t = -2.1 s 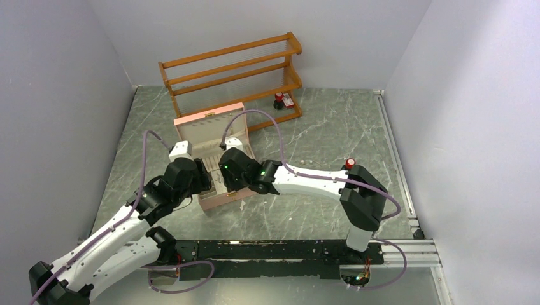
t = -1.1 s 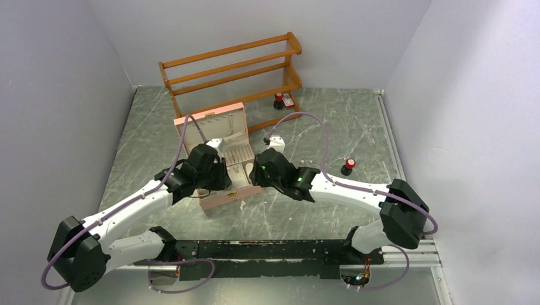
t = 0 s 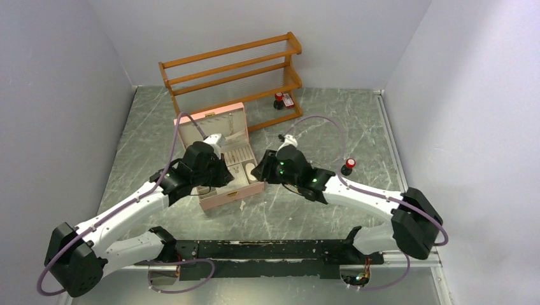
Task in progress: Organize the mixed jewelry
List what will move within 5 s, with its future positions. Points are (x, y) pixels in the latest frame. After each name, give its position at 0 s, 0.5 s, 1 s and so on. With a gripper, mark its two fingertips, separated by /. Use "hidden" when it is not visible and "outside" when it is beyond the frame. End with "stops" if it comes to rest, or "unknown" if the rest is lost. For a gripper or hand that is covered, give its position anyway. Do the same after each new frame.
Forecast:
small stud earring: hidden (248, 165) (255, 161) (256, 161) (257, 162) (256, 160) (255, 158) stops
robot's left gripper: (232, 177)/(232, 177) (247, 162)/(247, 162) (254, 158)/(254, 158) (254, 159)/(254, 159) (255, 161)/(255, 161) (254, 159)/(254, 159) (251, 155)/(251, 155) (251, 155)/(251, 155) (252, 155)/(252, 155) (254, 155)/(254, 155) (250, 152)/(250, 152)
robot's right gripper: (252, 171)/(260, 172) (251, 166)/(255, 173) (258, 156)/(257, 161) (257, 157)/(257, 160) (259, 156)/(259, 159) (259, 159)/(259, 166) (259, 155)/(257, 164) (255, 156)/(255, 161) (258, 151)/(255, 158) (264, 151)/(263, 157) (259, 154)/(258, 162)

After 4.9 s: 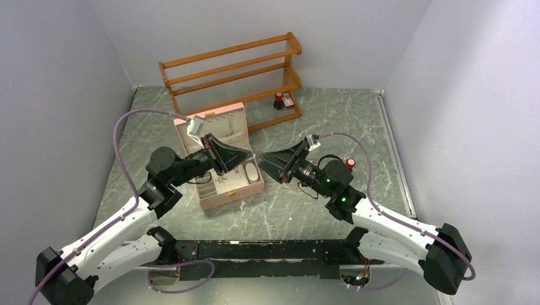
small stud earring: (254, 155) (253, 154) (253, 155) (252, 156) (251, 156) (251, 156) (252, 156) (251, 159) (238, 164) (230, 171) (229, 175)
robot's left gripper: (251, 152)/(251, 152) (250, 151)/(250, 151) (250, 153)/(250, 153) (249, 155)/(249, 155) (249, 155)/(249, 155) (249, 155)/(249, 155) (248, 152)/(250, 157) (224, 141)/(233, 152) (204, 146)/(217, 150) (199, 140)/(213, 144) (200, 141)/(214, 145)
robot's right gripper: (260, 154)/(259, 162) (257, 151)/(253, 160) (253, 153)/(251, 160) (253, 153)/(251, 158) (253, 154)/(252, 157) (253, 155)/(252, 156) (254, 153)/(254, 154) (254, 158)/(254, 159) (239, 166)/(240, 166) (232, 170)/(233, 171) (230, 174)/(232, 174)

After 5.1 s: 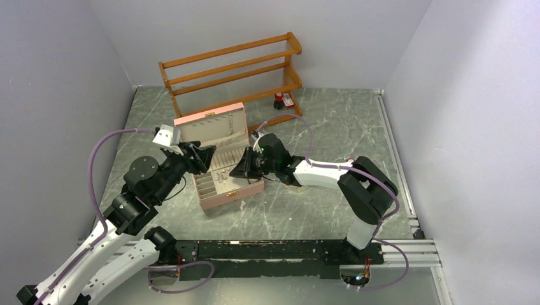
robot's left gripper: (200, 141)/(214, 145) (200, 141)/(214, 145) (199, 141)/(213, 144) (198, 141)/(213, 144) (198, 140)/(212, 144) (198, 141)/(212, 144) (197, 141)/(212, 145) (192, 146)/(216, 151) (197, 162)/(219, 167) (213, 174)/(229, 178) (216, 174)/(233, 177)
robot's right gripper: (231, 175)/(232, 175) (232, 174)/(234, 175) (232, 173)/(234, 174) (233, 175)/(234, 175) (229, 174)/(233, 175) (230, 175)/(236, 175) (231, 171)/(235, 170) (256, 165)/(264, 165) (288, 185)/(298, 185) (294, 189)/(300, 188) (294, 188)/(296, 188)

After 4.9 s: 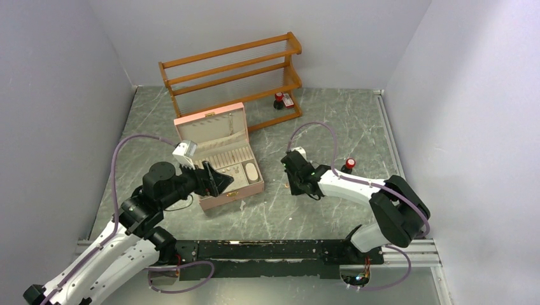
gold ring: hidden hidden (267, 142) (264, 135) (258, 136) (256, 138) (254, 138) (252, 138) (255, 135) stops
robot's left gripper: (216, 174)/(232, 177) (218, 175)/(235, 177) (239, 171)/(246, 169) (258, 142)/(255, 141) (254, 137)/(248, 138) (256, 138)/(251, 139) (257, 142)/(254, 142) (250, 142)/(250, 143) (255, 139)/(255, 139) stops
robot's right gripper: (294, 189)/(297, 188) (293, 186)/(293, 186) (273, 161)/(273, 161) (260, 128)/(260, 128) (259, 133)/(259, 133) stops

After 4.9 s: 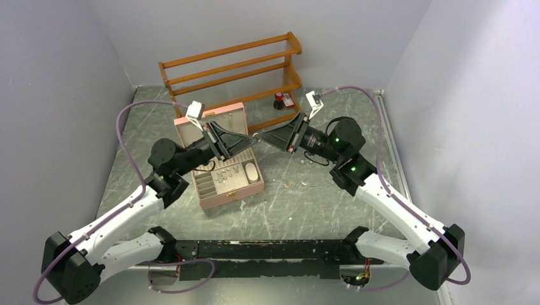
robot's left gripper: (257, 139)/(257, 139) (256, 139)/(256, 139) (242, 139)/(249, 140) (195, 134)/(217, 136) (166, 138)/(193, 134) stops
robot's right gripper: (258, 134)/(259, 134) (259, 134)/(260, 134) (260, 135)/(260, 135) (236, 153)/(236, 153) stops

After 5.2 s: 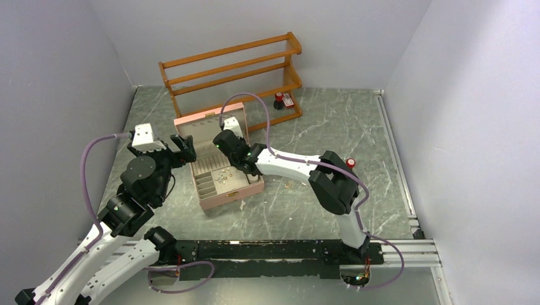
robot's left gripper: (164, 140)/(190, 136) (166, 140)/(193, 136) (178, 141)/(205, 140) (190, 145)/(214, 145) (198, 150)/(221, 150) (198, 150)/(221, 150) (198, 151)/(221, 150) (199, 151)/(221, 150) (198, 151)/(221, 150) (198, 150)/(220, 149) (222, 161)/(239, 160)
robot's right gripper: (237, 154)/(238, 154) (235, 145)/(241, 143) (279, 155)/(288, 156) (291, 177)/(297, 177) (291, 180)/(294, 180) (291, 181)/(294, 181) (290, 182)/(293, 182) (289, 180)/(292, 180) (289, 184)/(292, 183) (291, 182)/(291, 182) (275, 169)/(275, 169)

